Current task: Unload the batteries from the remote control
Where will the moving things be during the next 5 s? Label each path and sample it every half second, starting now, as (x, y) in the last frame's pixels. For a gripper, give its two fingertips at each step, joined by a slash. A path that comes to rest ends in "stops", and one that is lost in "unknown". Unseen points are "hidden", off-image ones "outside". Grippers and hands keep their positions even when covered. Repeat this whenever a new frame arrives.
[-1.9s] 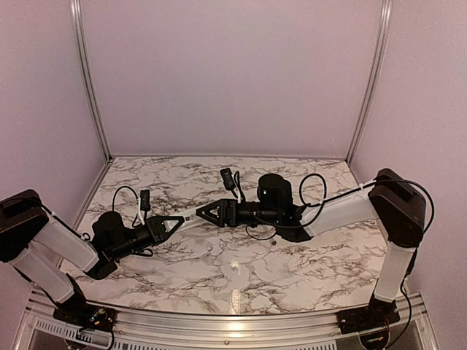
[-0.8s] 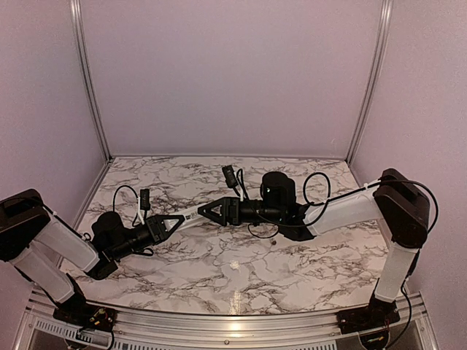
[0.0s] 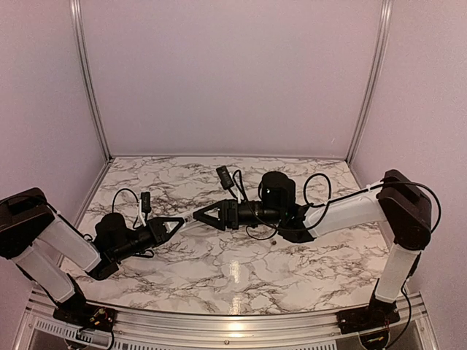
white remote control: (188, 219) (189, 217) (190, 215) (195, 213) (209, 213) (224, 220) (229, 231) (232, 234) stops
robot's left gripper: (182, 222)/(184, 221) (184, 219)/(186, 218) (184, 219)/(186, 217) (186, 215)/(188, 213) (205, 215)/(206, 214) (219, 221)/(221, 219) (224, 230)/(227, 228) (229, 233)/(233, 232) (220, 238)/(233, 235) (204, 229)/(228, 228) (188, 212)/(215, 215)
robot's right gripper: (194, 217)/(199, 214) (191, 226)/(195, 223) (191, 229)/(196, 226) (207, 210)/(218, 205) (244, 212)/(263, 208) (256, 214)/(278, 210) (262, 221)/(283, 216) (264, 222)/(283, 216) (264, 224)/(282, 218) (263, 230)/(280, 224) (264, 237)/(278, 232)

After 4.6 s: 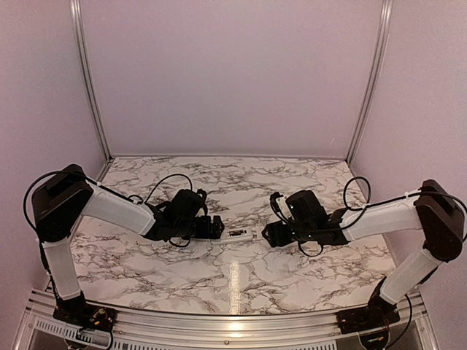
thin clear-handled screwdriver: (269, 230) (269, 230) (269, 230) (269, 230) (268, 225) (265, 215) (248, 210) (236, 220) (228, 232) (223, 231) (223, 231)
robot's left gripper: (198, 227)/(223, 227) (186, 209)/(212, 213) (183, 202)/(208, 207) (170, 197)/(195, 201) (157, 194)/(184, 199) (168, 193)/(190, 199) (197, 209)/(204, 218) (206, 213)/(207, 219) (213, 219)/(211, 223) (218, 221)/(217, 222) (221, 226)/(221, 227)
robot's right gripper: (263, 233)/(280, 227) (263, 238)/(275, 233) (268, 240)/(275, 237) (268, 238)/(271, 237) (271, 235)/(274, 234) (270, 218)/(273, 217) (256, 222)/(259, 220) (245, 233)/(247, 230) (239, 243)/(240, 241) stops

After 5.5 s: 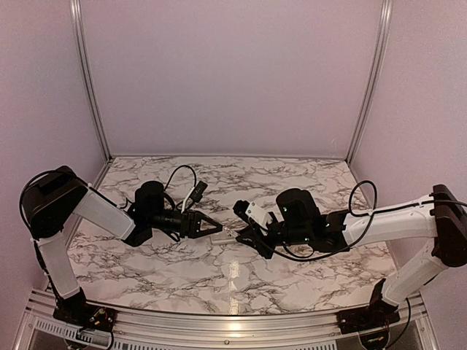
thin clear-handled screwdriver: (224, 228) (224, 229) (224, 229) (223, 228) (219, 226) (215, 223) (211, 220) (209, 218) stops
robot's left gripper: (221, 228)/(221, 229) (222, 228)/(222, 229) (222, 228)/(222, 229) (222, 227)/(222, 227) (217, 224)/(218, 224) (210, 217)/(210, 218) (207, 218)/(207, 218) (205, 217)/(205, 217) stops
robot's right gripper: (237, 239)/(238, 237) (237, 240)/(238, 237) (237, 240)/(238, 237) (231, 246)/(244, 224) (240, 211)/(255, 197) (238, 207)/(246, 203) (226, 214)/(229, 213) (217, 214)/(218, 216) (215, 215)/(216, 216) stops

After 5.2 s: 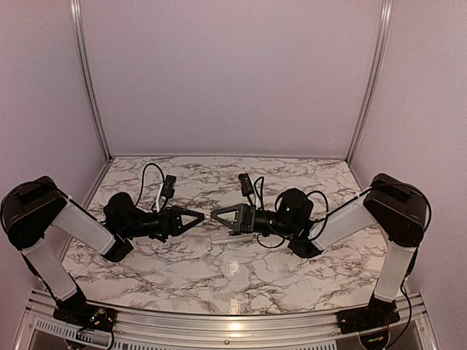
thin clear-handled screwdriver: (207, 217) (206, 216) (205, 216) (207, 215) (220, 211) (245, 212) (263, 212) (269, 214) stops
robot's left gripper: (203, 216)/(203, 217) (202, 216)/(202, 216) (201, 216)/(201, 216) (200, 215)/(200, 216) (198, 209)/(200, 219) (192, 203)/(200, 220) (213, 205)/(225, 226) (214, 222)/(222, 242) (220, 229)/(225, 245) (221, 232)/(225, 244) (213, 231)/(217, 245)
robot's right gripper: (211, 215)/(212, 216) (209, 216)/(211, 217) (209, 217)/(210, 218) (209, 217)/(209, 217) (223, 210)/(224, 210) (250, 208)/(252, 207) (265, 213)/(266, 212) (272, 214)/(273, 213) stops

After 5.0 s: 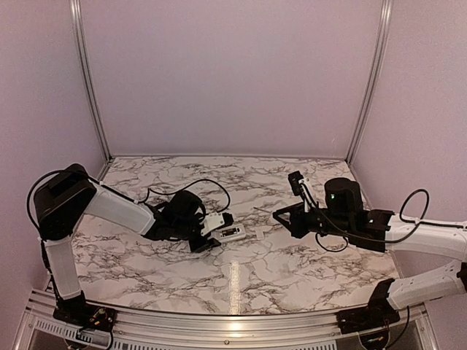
white remote control: (225, 235) (214, 230) (213, 220) (214, 220) (217, 219) (219, 221) stops
thin clear-handled screwdriver: (272, 214) (273, 209) (265, 207) (250, 210) (241, 215) (240, 218) (237, 219) stops
robot's left gripper: (215, 230)/(219, 244) (200, 226)/(207, 241) (200, 213)/(208, 228) (201, 216)/(209, 231) (204, 216)/(211, 231) (203, 219)/(210, 234) stops
robot's right gripper: (275, 214)/(276, 213) (275, 209)/(277, 209) (274, 202)/(276, 201) (256, 208)/(258, 207) (241, 215)/(242, 214) (243, 219)/(245, 218) (239, 220)/(241, 219) (239, 219)/(241, 218) (238, 221)/(240, 220) stops

